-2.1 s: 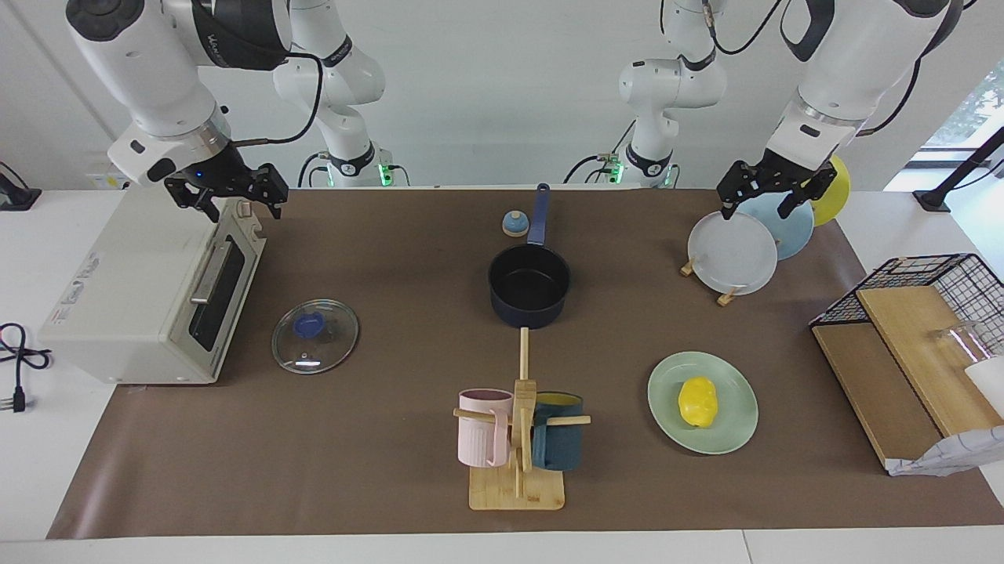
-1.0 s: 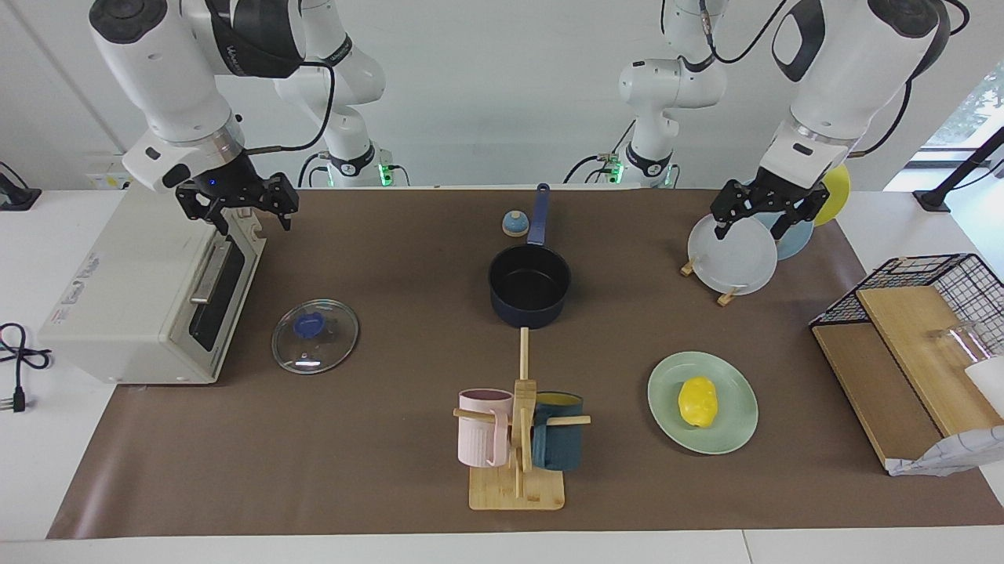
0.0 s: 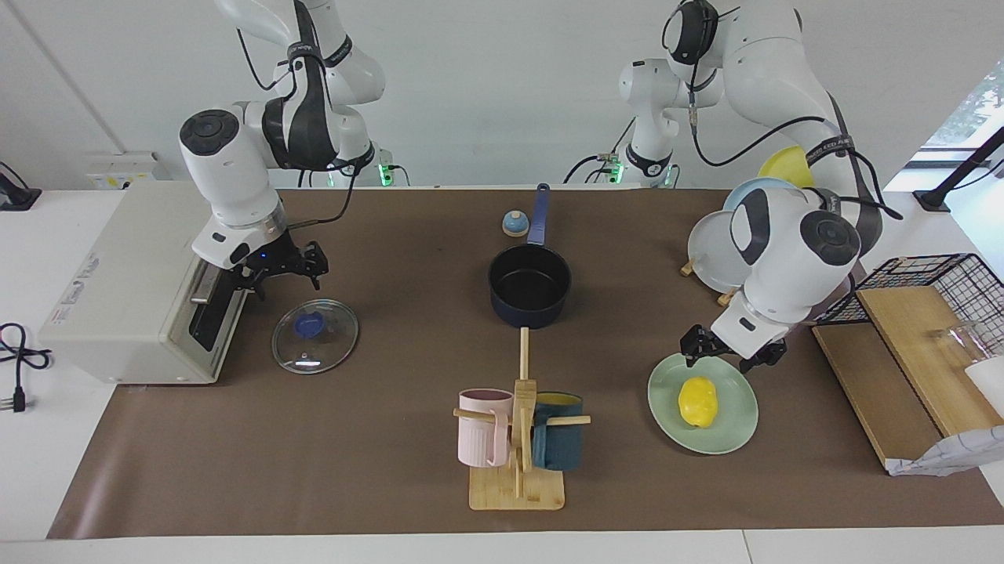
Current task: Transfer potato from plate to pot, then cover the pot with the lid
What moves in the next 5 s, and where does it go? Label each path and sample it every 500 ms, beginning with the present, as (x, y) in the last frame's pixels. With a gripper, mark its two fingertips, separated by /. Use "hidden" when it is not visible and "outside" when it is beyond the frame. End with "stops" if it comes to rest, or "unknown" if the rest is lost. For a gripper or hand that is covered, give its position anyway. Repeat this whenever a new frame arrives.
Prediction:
yellow potato: (698, 401) (698, 401) (698, 402) (698, 407) (703, 408) (707, 410) (691, 351) (615, 278) (554, 262) (534, 272) (527, 277)
glass lid with blue knob: (314, 335) (314, 335) (314, 335) (314, 335) (314, 335) (314, 335) (315, 335) (313, 334) (317, 329) (329, 320) (329, 314)
robot's left gripper: (693, 364)/(742, 369) (696, 398)/(746, 403) (691, 402)/(739, 408) (682, 401)/(729, 407) (681, 401)/(725, 407) (690, 404)/(724, 408) (695, 362)/(730, 364) (587, 263)/(619, 260) (527, 263)/(556, 260) (513, 276)/(541, 273) (510, 281)/(537, 278)
robot's right gripper: (265, 297)/(315, 287) (274, 312)/(322, 301) (282, 326)/(328, 315) (287, 338)/(331, 327) (290, 332)/(334, 320) (291, 334)/(335, 321) (299, 334)/(329, 324) (296, 333)/(326, 323) (289, 325)/(321, 314) (312, 316)/(344, 303) (308, 310)/(341, 297)

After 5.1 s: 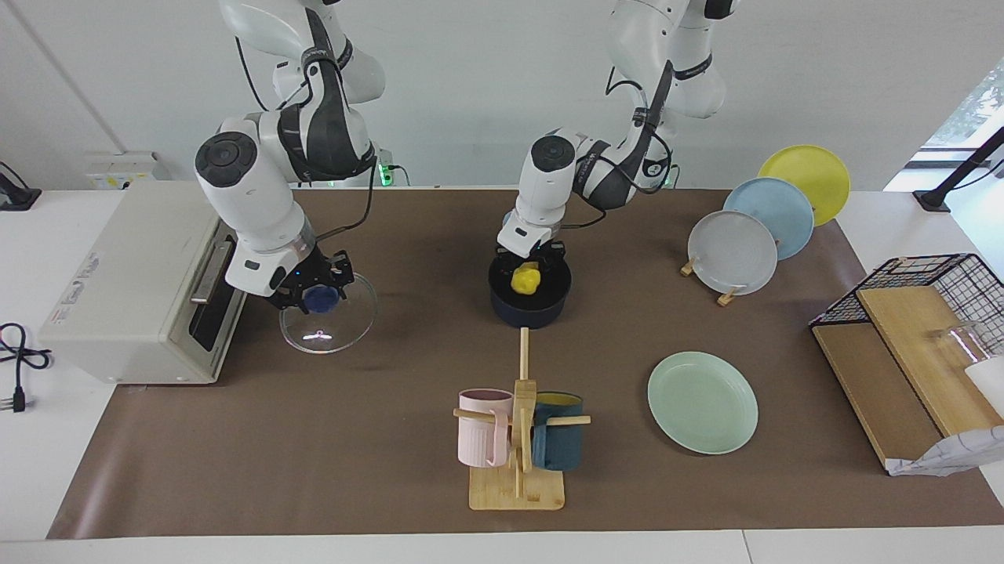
glass lid with blue knob: (328, 313) (350, 309) (369, 305) (405, 293) (460, 273) (508, 264) (535, 266) (533, 271) stops
robot's left gripper: (509, 280)/(536, 277) (507, 280)/(536, 277) (514, 272)/(554, 269) (598, 239)/(644, 238) (715, 209)/(768, 211) (716, 200)/(769, 202) (713, 202)/(766, 204) (730, 204)/(781, 203) stops
robot's right gripper: (308, 310)/(341, 297) (333, 305)/(366, 293) (344, 303)/(377, 291) (378, 291)/(411, 281) (449, 259)/(482, 254) (501, 255)/(533, 249) (522, 256)/(553, 252) (520, 262)/(549, 259) stops

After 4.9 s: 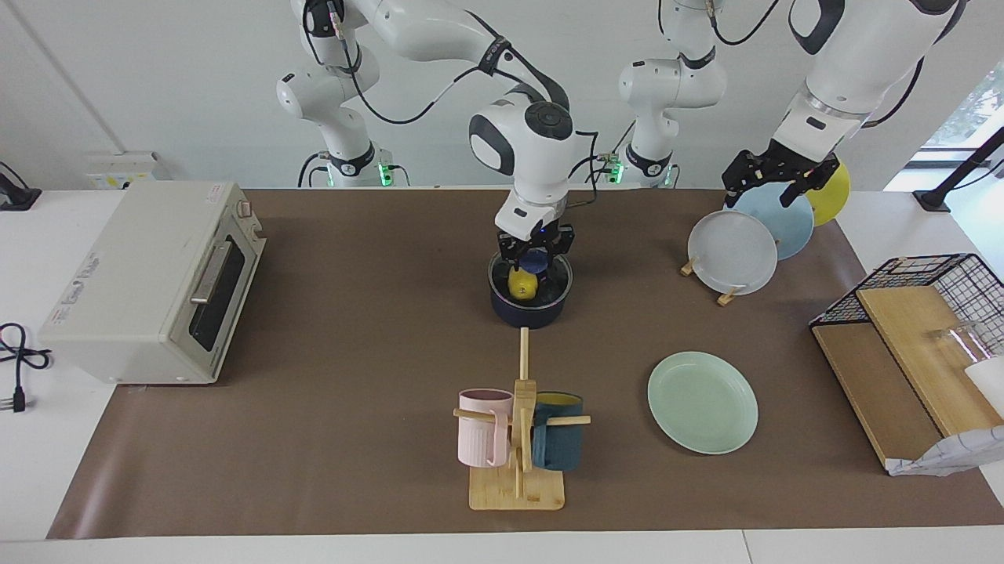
robot's right gripper: (518, 269)/(547, 266) (517, 270)/(546, 267) (504, 270)/(549, 266) (424, 253)/(475, 249) (312, 235)/(367, 232) (263, 227)/(319, 221) (251, 227)/(307, 223) stops

